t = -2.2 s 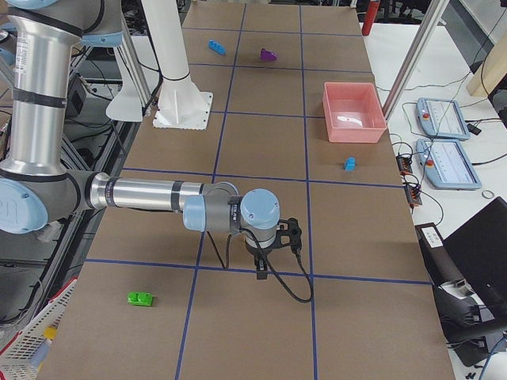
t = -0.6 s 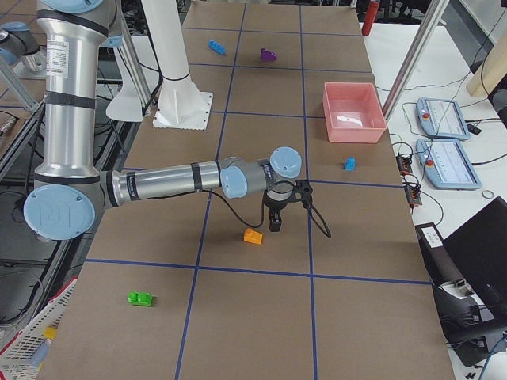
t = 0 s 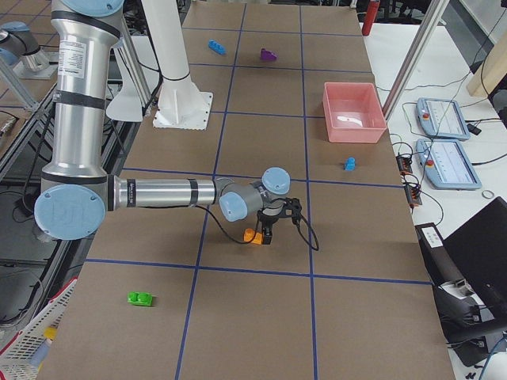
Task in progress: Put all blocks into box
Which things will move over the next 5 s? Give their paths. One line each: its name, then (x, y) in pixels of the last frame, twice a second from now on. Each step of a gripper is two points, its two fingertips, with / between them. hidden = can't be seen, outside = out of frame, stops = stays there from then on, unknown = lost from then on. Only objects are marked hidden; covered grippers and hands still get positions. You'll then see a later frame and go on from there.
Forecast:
orange block: (253, 237) (253, 237) (254, 234) (282, 197) (310, 160) (337, 123) (345, 114) (354, 104) (362, 94) (361, 101) (354, 109)
purple block: (268, 55) (268, 55) (268, 55) (268, 55) (268, 55) (268, 55) (268, 55) (268, 55) (268, 55) (272, 49) (287, 36)
robot's left gripper: outside outside outside outside/(299, 3) (289, 11)/(289, 17) (277, 30)/(277, 37) (271, 46)/(271, 54) (267, 53)/(267, 60) (265, 56)/(265, 59) (267, 51)/(267, 53) (287, 42)/(288, 44)
robot's right gripper: (265, 219)/(265, 241) (253, 228)/(253, 249) (249, 232)/(248, 244) (260, 217)/(260, 225) (292, 181)/(292, 190) (328, 123)/(328, 131) (345, 93)/(346, 100) (352, 89)/(353, 95) (356, 94)/(358, 100) (359, 100)/(362, 104) (357, 91)/(362, 103)

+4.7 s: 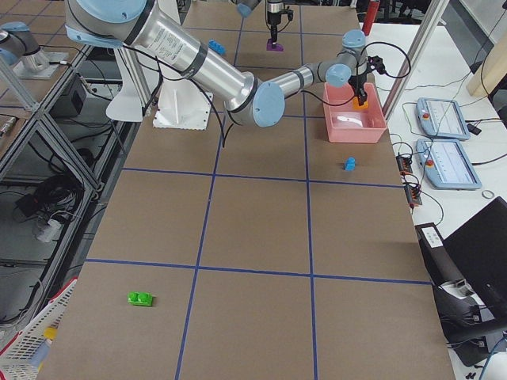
orange block: (360, 104) (350, 112) hidden hidden hidden hidden hidden hidden hidden hidden (344, 116)
purple block: (274, 46) (295, 29) (313, 33) (329, 49) (344, 65) (351, 78) (352, 90) (348, 98) (343, 105) hidden hidden
small blue block: (349, 164) (349, 164) (349, 164) (349, 164) (349, 164) (349, 164) (349, 164) (349, 164) (349, 164) (355, 153) (361, 141)
robot's left gripper: (273, 48)/(273, 50) (295, 33)/(296, 35) (314, 20)/(316, 21) (339, 32)/(343, 33) (347, 62)/(350, 63) (350, 82)/(353, 85) (350, 91)/(353, 93) (345, 90)/(353, 97) (346, 88)/(354, 95) (341, 63)/(347, 72) (311, 29)/(311, 39)
robot's right gripper: (358, 99)/(361, 105) (359, 85)/(365, 100) (361, 94)/(368, 108) (351, 137)/(360, 152) (345, 149)/(353, 164) (343, 155)/(350, 170) (343, 161)/(350, 174) (346, 156)/(353, 169) (348, 158)/(353, 169) (350, 162)/(353, 167) (360, 144)/(363, 149)

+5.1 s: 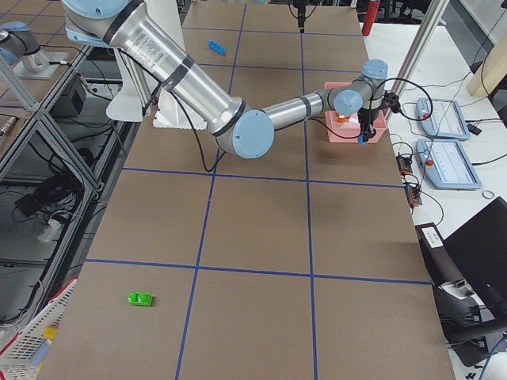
small blue block: (363, 139) (363, 117) (364, 97) hidden hidden hidden hidden hidden hidden hidden hidden
robot's left gripper: (303, 25)/(303, 35) (274, 10)/(271, 20) (257, 6)/(253, 15) (241, 5)/(237, 13) (232, 20)/(227, 27) (222, 35)/(217, 43) (221, 42)/(216, 50) (221, 43)/(216, 51) (221, 45)/(216, 52) (219, 48)/(217, 52) (219, 43)/(217, 46)
robot's right gripper: (362, 136)/(365, 142) (367, 103)/(370, 109) (362, 95)/(364, 100) (359, 98)/(361, 102) (360, 91)/(365, 103) (361, 77)/(364, 91) (338, 85)/(341, 98) (317, 105)/(321, 119) (303, 122)/(307, 137) (292, 147)/(299, 162) (281, 171)/(290, 189)

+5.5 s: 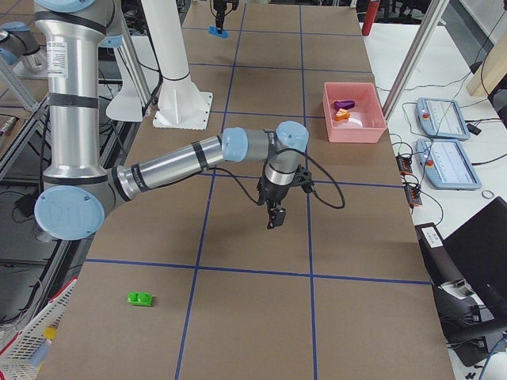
long blue block: (219, 32) (236, 33) (254, 33) (270, 35) (285, 39) (300, 43) (314, 48) (330, 58) (346, 69) (351, 83) hidden
robot's left gripper: (220, 34)/(219, 36) (227, 31)/(226, 33) (250, 35)/(250, 36) (274, 35)/(275, 37) (292, 37)/(293, 38) (299, 40)/(300, 41) (317, 47)/(319, 49) (340, 61)/(342, 62) (350, 66)/(353, 67) (354, 82)/(357, 84) (348, 89)/(354, 93)
robot's right gripper: (260, 207)/(269, 228) (225, 233)/(232, 257) (191, 259)/(194, 285) (167, 282)/(167, 310) (156, 286)/(153, 314) (152, 283)/(149, 311) (149, 284)/(144, 313) (150, 292)/(147, 306) (151, 286)/(150, 296) (161, 269)/(160, 279) (195, 240)/(193, 250)

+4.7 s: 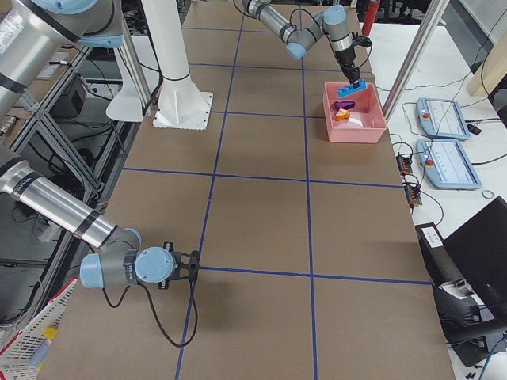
green block: hidden hidden (292, 161) (317, 131) (347, 97) (353, 96) (349, 105) (344, 115) (342, 120) stops
robot's left gripper: (353, 87)/(356, 89) (346, 87)/(354, 92) (340, 72)/(346, 81) (328, 42)/(328, 54) (315, 20)/(312, 32) (300, 4)/(296, 15) outside/(287, 7) outside/(286, 3) outside outside outside/(286, 0)
robot's right gripper: (172, 259)/(170, 269) (218, 225)/(216, 235) (289, 171)/(288, 181) (329, 118)/(328, 126) (357, 92)/(356, 99) (360, 90)/(361, 96) (358, 91)/(360, 97) (359, 81)/(363, 93) (357, 81)/(367, 93) (340, 134)/(352, 152) (306, 188)/(315, 211)

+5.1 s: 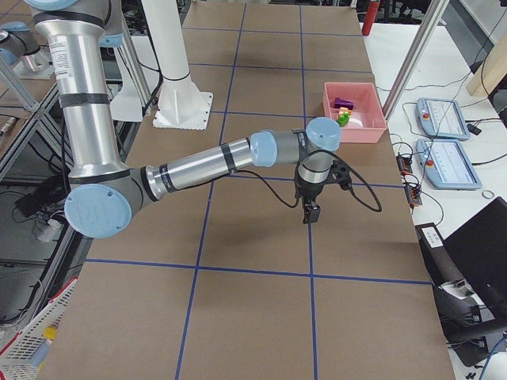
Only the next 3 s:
robot's right gripper: (299, 197)/(308, 221) (290, 216)/(294, 243) (280, 231)/(283, 260) (270, 244)/(273, 274) (274, 247)/(276, 277) stops

